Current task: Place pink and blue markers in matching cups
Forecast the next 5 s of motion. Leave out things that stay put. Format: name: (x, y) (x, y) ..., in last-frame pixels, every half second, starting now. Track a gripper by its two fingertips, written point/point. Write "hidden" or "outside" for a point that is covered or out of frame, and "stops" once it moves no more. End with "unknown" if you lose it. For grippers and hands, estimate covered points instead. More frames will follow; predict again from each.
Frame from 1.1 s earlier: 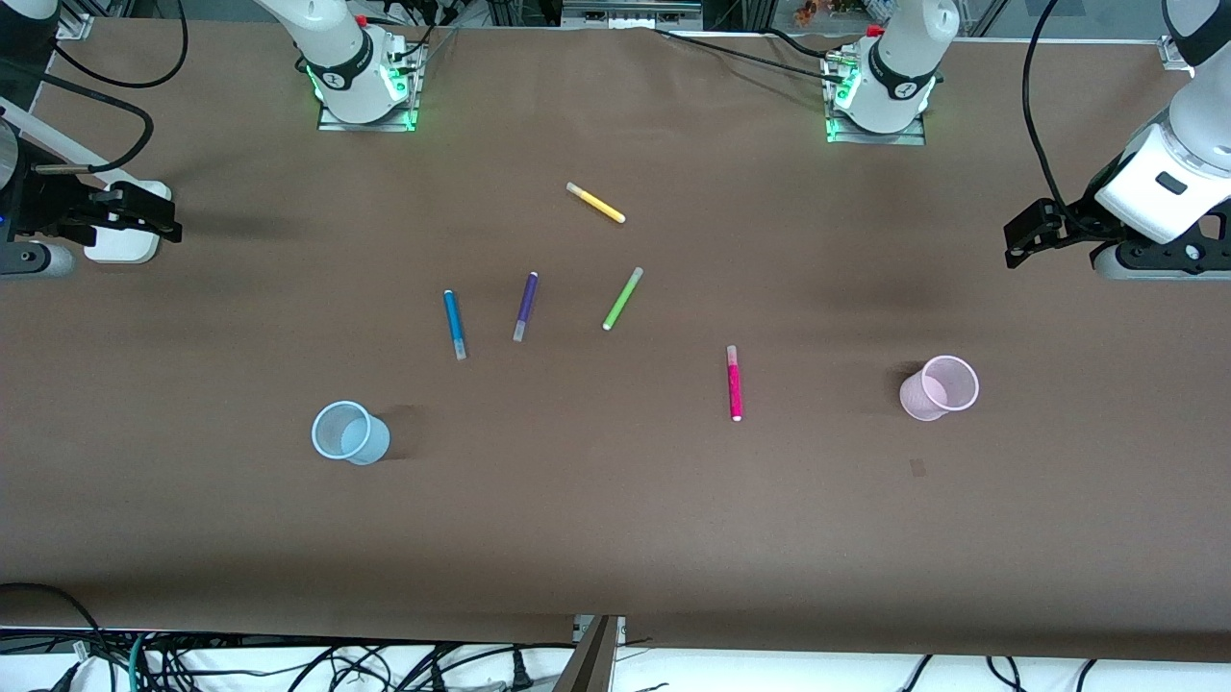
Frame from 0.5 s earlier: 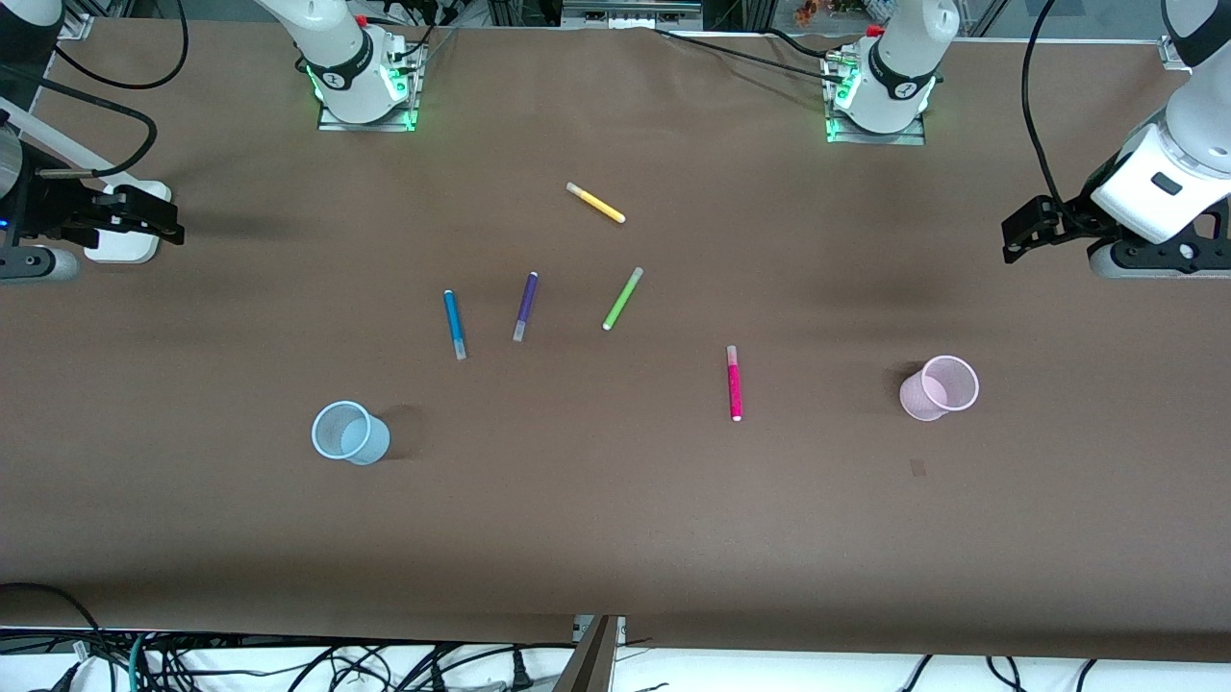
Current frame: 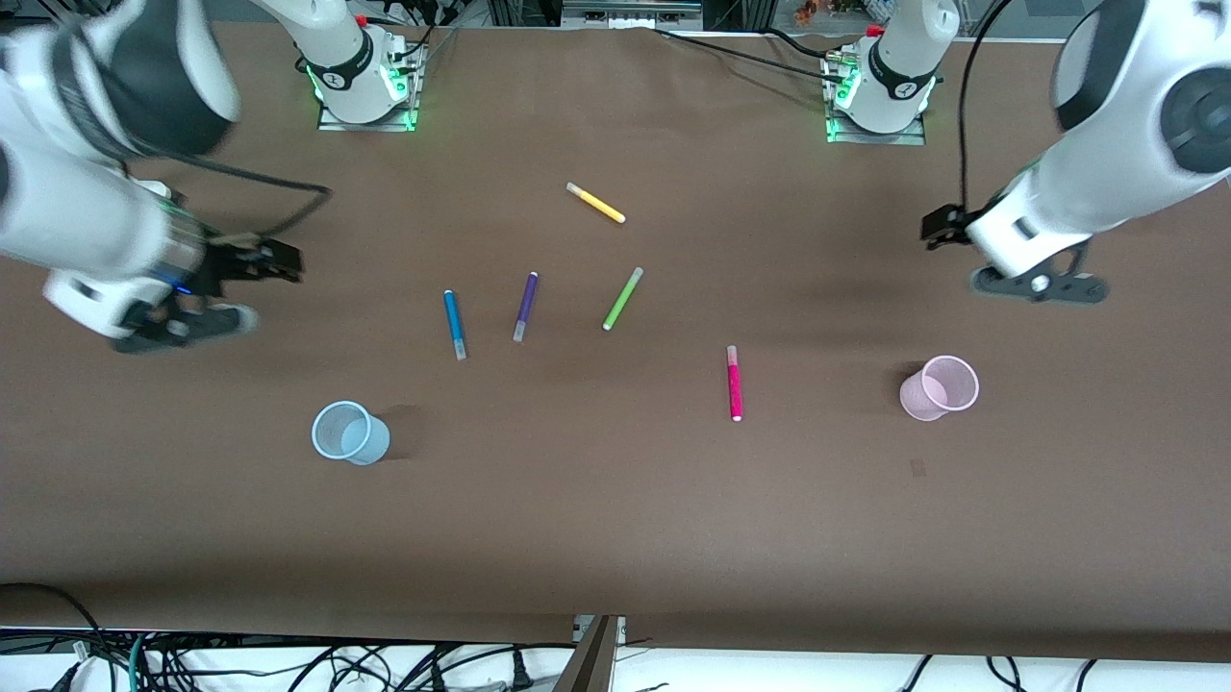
blue marker: (454, 323) (454, 323) (454, 323) (454, 323) (453, 322) (444, 329) (417, 366) (369, 419) (354, 435) stops
pink marker: (733, 383) (733, 383) (733, 383) (733, 382) (741, 380) (792, 378) (905, 375) hidden (942, 392) stops
robot's left gripper: (933, 241)/(1003, 248) (825, 312)/(884, 319) (720, 343)/(770, 349) (712, 357)/(753, 365) (727, 361)/(737, 363) (792, 350)/(802, 353) (926, 325)/(938, 331) (1008, 348)/(1017, 356) (981, 347)/(992, 359) (948, 329)/(995, 363) (929, 327)/(995, 346)
robot's right gripper: (220, 289)/(290, 276) (340, 348)/(398, 330) (410, 377)/(460, 359) (427, 365)/(475, 350) (442, 358)/(471, 350) (452, 356)/(460, 353) (441, 400)/(451, 396) (384, 432)/(392, 424) (362, 449)/(367, 440) (357, 459)/(362, 447) (315, 471)/(345, 423)

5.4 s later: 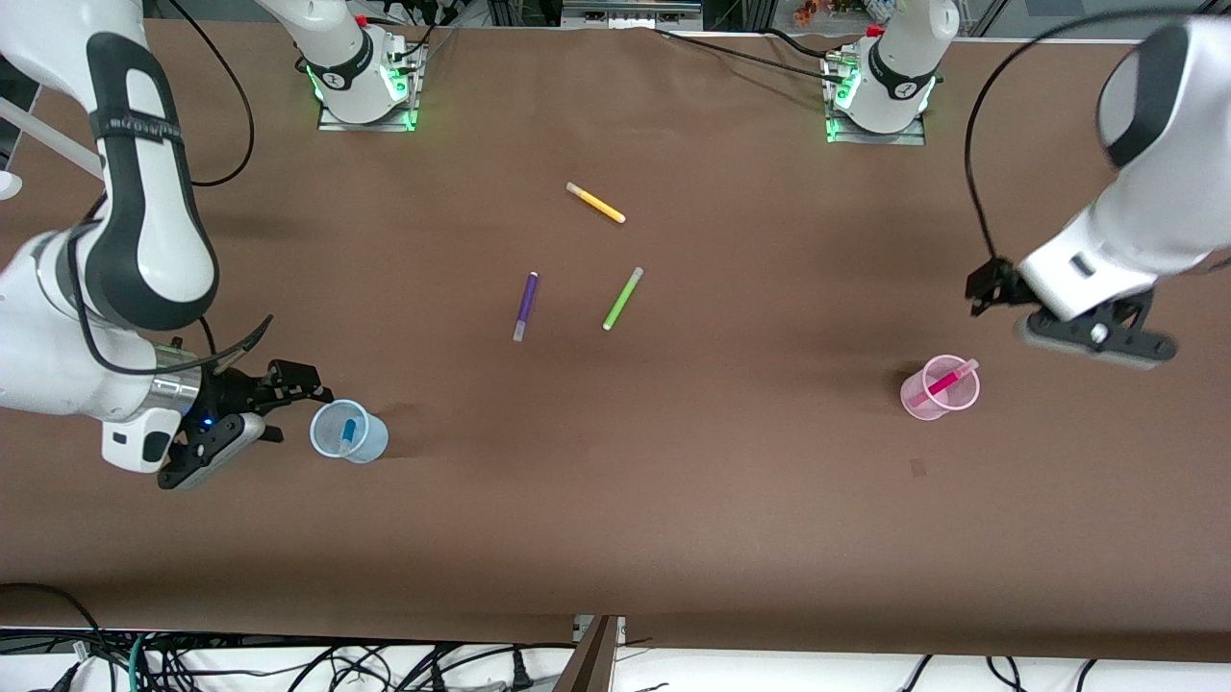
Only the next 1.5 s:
robot's left gripper: (977, 306)/(1052, 321) (1043, 268)/(1124, 274) (1032, 256)/(1112, 261) (1030, 254)/(1110, 259)
robot's right gripper: (281, 433)/(328, 398) (220, 364)/(284, 352) (186, 270)/(257, 263) (149, 223)/(221, 219)

